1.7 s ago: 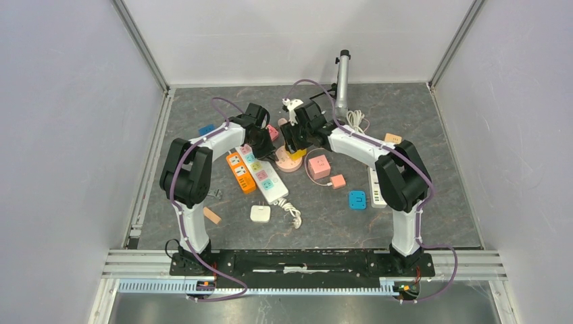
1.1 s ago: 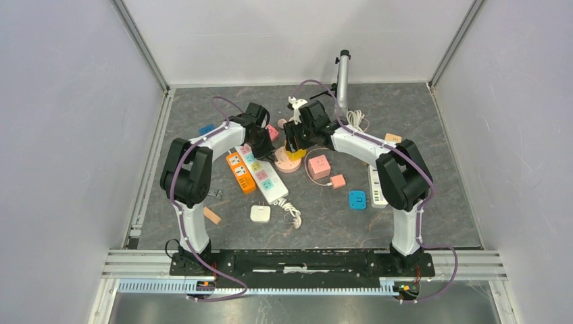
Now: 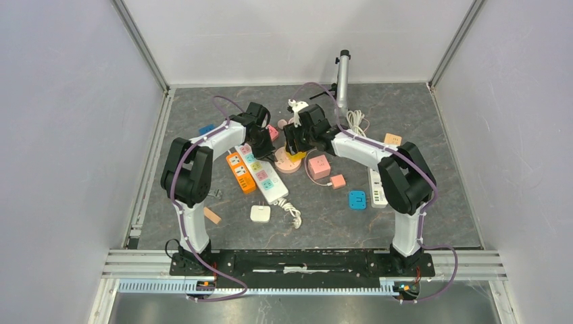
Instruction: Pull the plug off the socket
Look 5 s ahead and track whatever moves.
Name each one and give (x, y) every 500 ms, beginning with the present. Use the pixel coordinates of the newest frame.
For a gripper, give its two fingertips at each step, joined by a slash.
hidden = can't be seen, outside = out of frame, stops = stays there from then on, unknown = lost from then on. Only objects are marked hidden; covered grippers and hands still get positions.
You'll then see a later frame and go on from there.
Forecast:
robot's left gripper: (275, 161)/(275, 161) (272, 162)/(278, 159) (276, 161)/(281, 158) (275, 161)/(281, 159) (275, 161)/(280, 159) (276, 162)/(280, 160) (279, 164)/(283, 163) stops

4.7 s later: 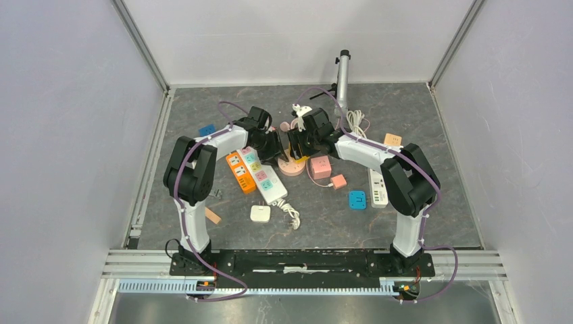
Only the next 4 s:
yellow cube plug: (300, 151) (300, 151) (292, 129) (295, 116) (307, 150) (315, 194) (319, 206) (324, 198) (329, 192)
robot's left gripper: (278, 165)/(287, 162) (278, 166)/(287, 162) (278, 167)/(287, 163) (279, 164)/(287, 161) (270, 153)/(290, 145) (249, 139)/(271, 132) (233, 152)/(257, 147) (223, 162)/(248, 157) (198, 151)/(224, 141)
robot's right gripper: (290, 154)/(304, 149) (291, 153)/(304, 149) (286, 137)/(299, 132) (291, 119)/(305, 113) (301, 142)/(314, 133) (310, 205)/(320, 194) (312, 212)/(326, 202) (320, 197)/(341, 187) (384, 145)/(417, 147)

